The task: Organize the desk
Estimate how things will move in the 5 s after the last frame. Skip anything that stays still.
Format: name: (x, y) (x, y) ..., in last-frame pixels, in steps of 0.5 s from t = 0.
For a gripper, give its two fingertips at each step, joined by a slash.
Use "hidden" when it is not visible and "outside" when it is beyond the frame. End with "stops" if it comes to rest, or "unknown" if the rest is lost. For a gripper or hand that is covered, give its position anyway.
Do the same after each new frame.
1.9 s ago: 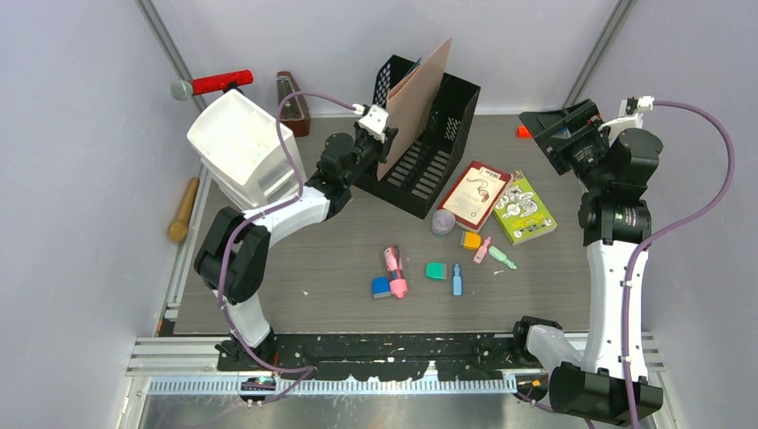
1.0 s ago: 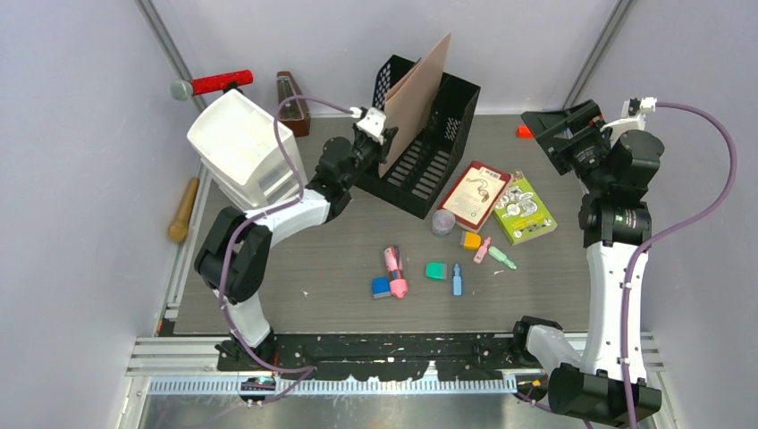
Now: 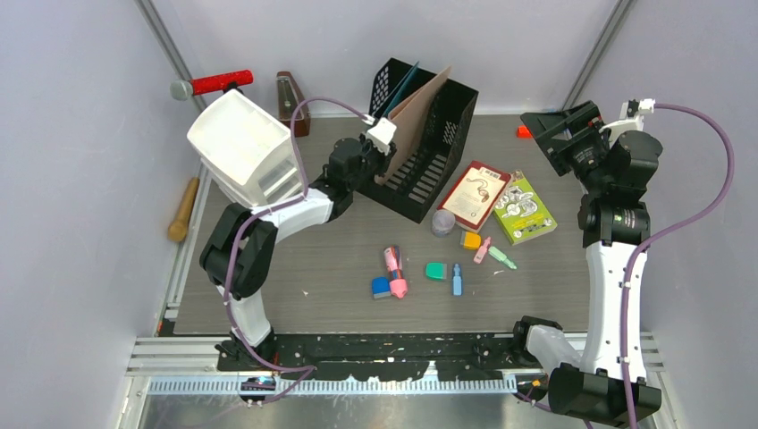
robot's left gripper: (388, 143)/(395, 148) (373, 141)/(401, 160) (352, 135)/(383, 157) (355, 143)/(386, 165) (335, 177)/(362, 204) (338, 192)/(363, 220) stops
robot's right gripper: (525, 115)/(540, 138) (524, 116)/(539, 139) (518, 127)/(540, 148) (502, 155)/(529, 167) (498, 192)/(527, 203) (479, 206)/(501, 220) (471, 207)/(493, 220) (474, 202)/(486, 210) (485, 193)/(489, 195) (493, 189)/(508, 195) (491, 192)/(505, 197)

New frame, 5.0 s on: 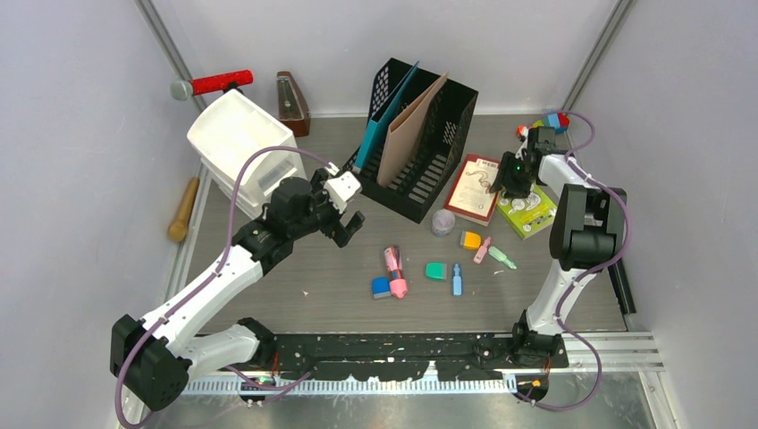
red-bordered paperback book: (476, 188) (475, 186) (481, 184) (490, 169) (480, 176) (461, 197) (451, 201) (446, 206) (428, 212) (398, 222) (382, 239)
robot's left gripper: (337, 195)/(361, 223) (337, 195)/(361, 224) (337, 195)/(361, 223) (350, 189)/(372, 217) (406, 184)/(427, 203) (422, 191)/(442, 204) (424, 205)/(443, 215) (442, 211)/(443, 211) (415, 218)/(417, 221) (375, 223)/(376, 228) (368, 238)/(368, 244)
robot's right gripper: (491, 191)/(504, 196) (493, 190)/(494, 190) (499, 182)/(500, 182) (511, 168)/(511, 168) (502, 176)/(503, 176) (482, 198)/(483, 198) (475, 201)/(475, 201) (473, 204)/(473, 204) (476, 198)/(496, 196) (443, 218)/(460, 196) (423, 255)/(431, 225)

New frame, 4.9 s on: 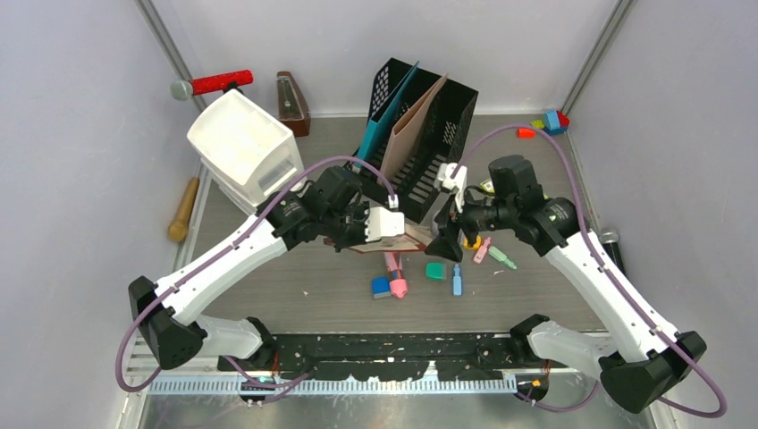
red-bordered paperback book: (381, 238) (384, 246) (393, 233) (402, 198) (400, 180) (394, 180) (389, 183) (382, 180) (376, 175) (369, 170) (393, 166)
robot's left gripper: (367, 236)/(367, 241) (374, 243)/(374, 248) (368, 215)/(374, 252) (346, 181)/(368, 193) (370, 181)/(382, 168) (387, 183)/(395, 167) (390, 189)/(399, 171) (393, 190)/(397, 182) (385, 194)/(386, 192) (358, 175)/(361, 175) (369, 175)/(371, 178)
robot's right gripper: (425, 250)/(434, 220) (410, 256)/(413, 242) (420, 242)/(421, 237) (436, 208)/(439, 203) (435, 190)/(439, 184) (427, 197)/(431, 192) (424, 202)/(427, 197) (422, 205)/(424, 199) (408, 235)/(416, 208) (427, 221)/(445, 191) (469, 172)/(503, 163)

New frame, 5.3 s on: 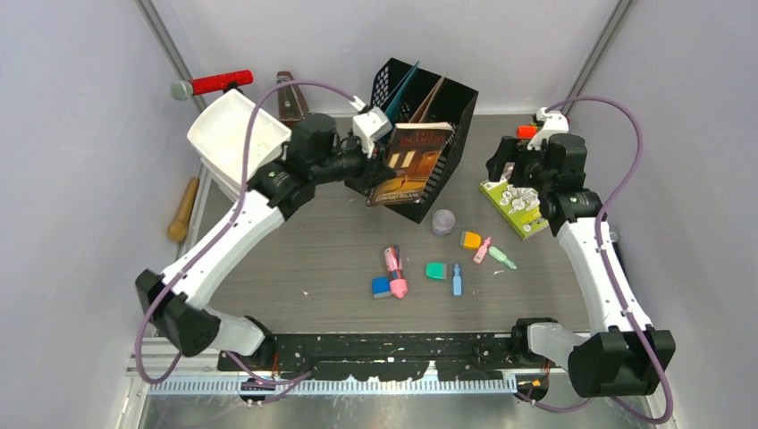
red-bordered paperback book: (411, 164) (424, 149) (425, 140) (426, 130) (430, 123) (441, 122) (445, 121) (445, 120) (442, 121) stops
robot's left gripper: (392, 167)/(395, 171) (412, 153)/(415, 156) (417, 144)/(420, 147) (416, 130)/(420, 132) (414, 129)/(418, 131) (427, 126)/(431, 129) (435, 123)/(439, 125) (440, 124)/(444, 125) (447, 133)/(451, 135) (444, 138)/(448, 140) (434, 121)/(438, 122)
robot's right gripper: (489, 163)/(523, 165) (496, 172)/(527, 178) (495, 174)/(525, 180) (495, 175)/(525, 181) (493, 176)/(523, 181) (492, 176)/(521, 181) (491, 177)/(520, 181) (489, 177)/(519, 182) stops

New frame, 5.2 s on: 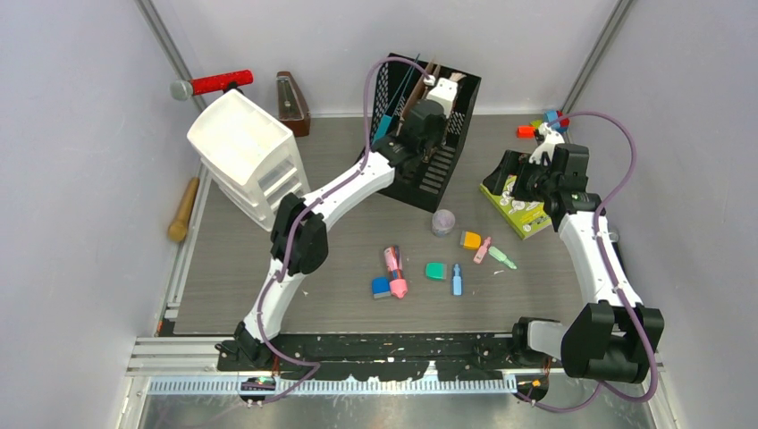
red-bordered paperback book: (436, 120) (444, 124) (447, 122) (447, 121) (447, 123) (446, 127) (443, 135) (440, 146) (438, 151) stops
robot's left gripper: (437, 124)/(441, 125) (449, 139)/(452, 141) (442, 129)/(446, 131) (439, 125)/(443, 126) (446, 128)/(450, 130) (443, 129)/(447, 131) (439, 134)/(443, 136) (436, 133)/(441, 135) (425, 137)/(444, 149) (431, 127)/(455, 156) (442, 132)/(461, 163)

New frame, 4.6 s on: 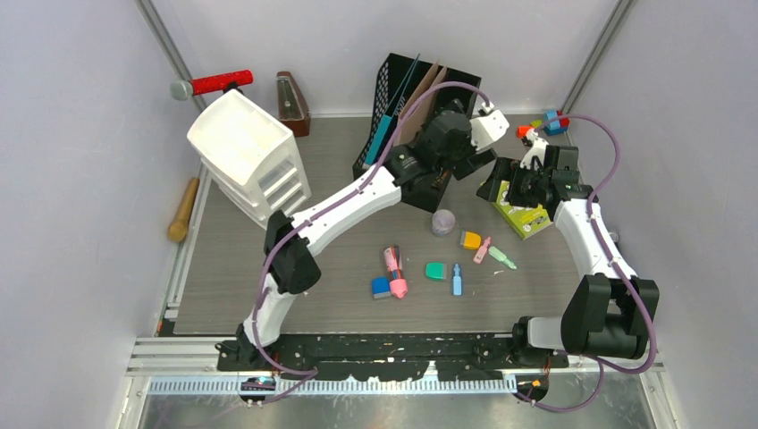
tan clipboard: (416, 118) (412, 116) (402, 111) (402, 110) (407, 111) (407, 114) (405, 114) (406, 116) (408, 119) (409, 121) (411, 124)
robot's left gripper: (444, 122)/(468, 154) (434, 139)/(451, 170) (417, 128)/(437, 156) (420, 137)/(441, 155) (423, 140)/(437, 152) (431, 146)/(434, 148) (430, 148)/(433, 150) (430, 150)/(433, 153) (426, 158)/(429, 160) (427, 145)/(435, 154) (424, 145)/(434, 156)

